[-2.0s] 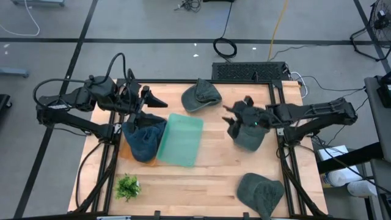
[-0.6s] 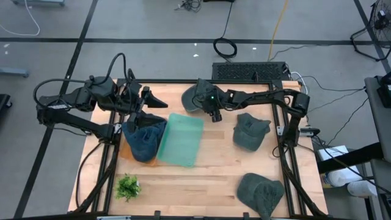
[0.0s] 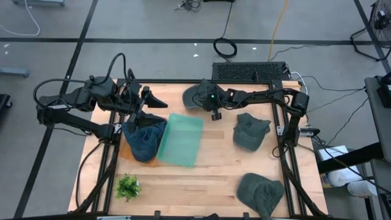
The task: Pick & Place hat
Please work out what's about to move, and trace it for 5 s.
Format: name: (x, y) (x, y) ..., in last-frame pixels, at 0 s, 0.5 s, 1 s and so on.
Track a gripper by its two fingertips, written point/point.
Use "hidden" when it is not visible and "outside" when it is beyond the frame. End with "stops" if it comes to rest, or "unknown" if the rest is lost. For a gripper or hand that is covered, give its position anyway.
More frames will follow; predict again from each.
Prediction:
dark green baseball cap: (202, 95) (208, 84) (211, 101) (210, 121) (203, 133) (196, 144) (194, 149) (195, 152) (192, 155) (187, 140) (195, 93)
robot's left gripper: (168, 106)/(164, 119) (168, 99)/(165, 114) (169, 93)/(167, 112) (179, 101)/(177, 120) (188, 117)/(186, 133) (187, 128)/(186, 142) (184, 134)/(184, 147) (188, 145)/(187, 149) (186, 146)/(185, 146) (172, 132)/(171, 133) (170, 94)/(170, 95)
robot's right gripper: (206, 103)/(205, 103) (210, 91)/(210, 91) (218, 102)/(218, 102) (219, 119)/(219, 119) (209, 133)/(209, 133) (201, 145)/(201, 145) (197, 144)/(197, 144) (198, 146)/(198, 146) (200, 145)/(199, 143) (217, 124)/(214, 115) (221, 126)/(216, 115)

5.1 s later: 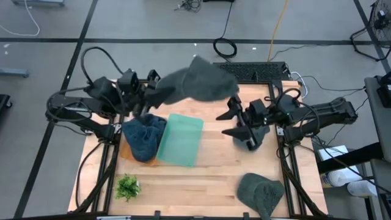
dark green baseball cap: (197, 82) (194, 82) (191, 95) (194, 101) (195, 102) (195, 111) (191, 118) (188, 124) (187, 127) (185, 129) (181, 135)
robot's left gripper: (174, 87)/(174, 88) (184, 93)/(184, 93) (175, 96)/(175, 96) (180, 102)/(180, 102) (180, 102)/(180, 102) (180, 106)/(179, 109) (179, 99)/(178, 111) (188, 110)/(187, 122) (190, 117)/(191, 129) (191, 122)/(192, 128) (192, 127)/(192, 127)
robot's right gripper: (222, 130)/(217, 119) (217, 117)/(219, 104) (223, 108)/(229, 93) (218, 111)/(223, 98) (220, 107)/(221, 105) (222, 109)/(223, 109) (225, 114)/(225, 114) (198, 118)/(198, 117) (191, 119)/(191, 118) (191, 120)/(192, 120) (195, 120)/(195, 117)

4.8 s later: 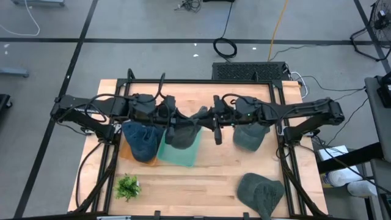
dark green baseball cap: (185, 130) (176, 141) (174, 141) (174, 139) (179, 145) (180, 149) (181, 147) (182, 145) stops
robot's left gripper: (192, 125)/(192, 126) (185, 132)/(185, 132) (172, 135)/(172, 135) (174, 137)/(174, 137) (180, 142)/(180, 142) (177, 146)/(177, 146) (181, 124)/(180, 128) (178, 118)/(178, 128) (178, 131)/(178, 137) (184, 136)/(179, 140) (175, 135)/(164, 137)
robot's right gripper: (194, 119)/(194, 118) (204, 128)/(202, 121) (229, 124)/(225, 117) (235, 122)/(231, 114) (234, 122)/(230, 115) (232, 118)/(229, 110) (229, 118)/(226, 111) (229, 119)/(226, 112) (228, 120)/(226, 113) (229, 122)/(225, 112) (230, 115)/(229, 98)

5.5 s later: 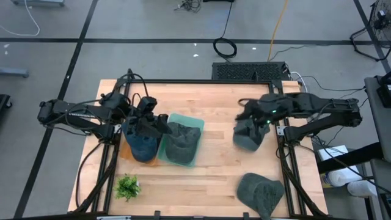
dark green baseball cap: (260, 194) (260, 194) (260, 194) (260, 194) (261, 194) (263, 194) (259, 195) (245, 184) (210, 144) (211, 95) (207, 76)
robot's left gripper: (172, 133)/(160, 135) (171, 135)/(160, 138) (171, 134)/(159, 138) (171, 134)/(159, 139) (171, 133)/(159, 139) (172, 133)/(160, 138) (171, 135)/(159, 139) (171, 132)/(159, 137) (177, 117)/(169, 125) (173, 89)/(170, 99) (169, 73)/(169, 82)
robot's right gripper: (235, 132)/(235, 120) (233, 158)/(230, 148) (230, 167)/(224, 158) (240, 178)/(233, 171) (243, 190)/(235, 184) (250, 192)/(244, 188) (245, 188)/(245, 188) (241, 175)/(241, 175) (222, 134)/(222, 134) (228, 96)/(228, 96) (235, 81)/(235, 81)

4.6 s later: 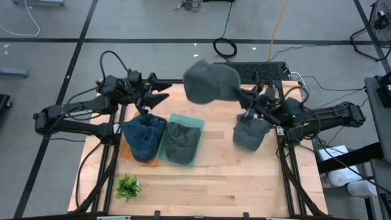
dark green baseball cap: (211, 82) (206, 74) (203, 75) (200, 78) (199, 82) (192, 88) (164, 108) (147, 112) (154, 117) (161, 114) (166, 129)
robot's left gripper: (172, 85)/(168, 95) (169, 73)/(171, 83) (171, 73)/(175, 82) (172, 70)/(178, 76) (180, 81)/(181, 85) (180, 93)/(180, 93) (162, 104)/(161, 104) (148, 101)/(148, 101) (151, 105)/(151, 106) (155, 108)/(155, 109) (161, 127)/(161, 127)
robot's right gripper: (233, 88)/(233, 88) (230, 81)/(230, 81) (226, 82)/(226, 82) (224, 85)/(224, 85) (220, 88)/(220, 88) (219, 93)/(219, 92) (226, 109)/(224, 103) (235, 105)/(234, 97) (235, 105)/(233, 98) (232, 106)/(231, 99) (232, 102)/(232, 95)

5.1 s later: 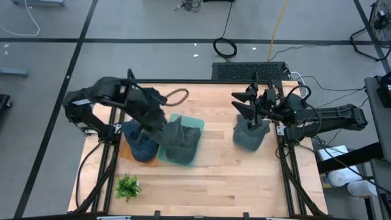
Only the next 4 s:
dark green baseball cap: (166, 131) (175, 139) (180, 142) (181, 141) stops
robot's left gripper: (162, 129)/(162, 130) (170, 140)/(170, 140) (173, 146)/(172, 147) (184, 142)/(183, 143) (186, 131)/(186, 131) (186, 130)/(186, 130) (188, 122)/(187, 129) (187, 110)/(186, 125) (186, 107)/(186, 121)

